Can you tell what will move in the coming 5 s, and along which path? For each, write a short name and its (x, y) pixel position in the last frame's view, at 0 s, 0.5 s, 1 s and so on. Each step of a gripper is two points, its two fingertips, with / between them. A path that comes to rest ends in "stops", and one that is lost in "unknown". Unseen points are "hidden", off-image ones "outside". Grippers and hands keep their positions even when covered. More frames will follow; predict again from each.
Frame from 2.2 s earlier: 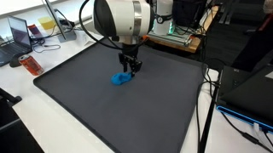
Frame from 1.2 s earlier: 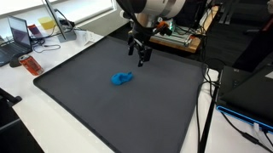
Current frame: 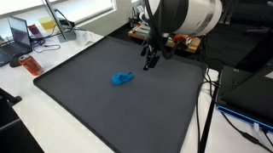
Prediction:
gripper: (142, 56)/(145, 69) (146, 59)/(145, 72) (147, 61)/(144, 73) (145, 62)/(142, 74) (142, 64)/(139, 75) (140, 63)/(137, 75) (134, 59)/(131, 72) (130, 54)/(130, 68) (125, 52)/(128, 66) (122, 52)/(127, 65) (120, 52)/(127, 63)

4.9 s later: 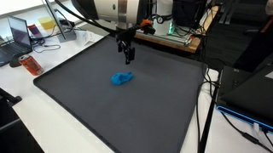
gripper: (120, 52)/(127, 63) (119, 53)/(128, 63) (119, 55)/(128, 63) (117, 58)/(128, 63) (117, 61)/(128, 64) (114, 62)/(126, 64) (111, 64)/(122, 66) (110, 65)/(121, 66) (113, 59)/(125, 57) (116, 55)/(129, 53) (115, 51)/(129, 50)

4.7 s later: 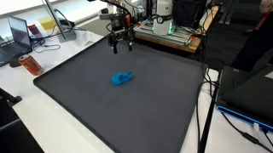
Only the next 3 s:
gripper: (117, 54)/(130, 52) (115, 49)/(129, 48) (121, 46)/(136, 47) (130, 43)/(146, 45) (136, 37)/(151, 41) (136, 27)/(150, 34) unknown

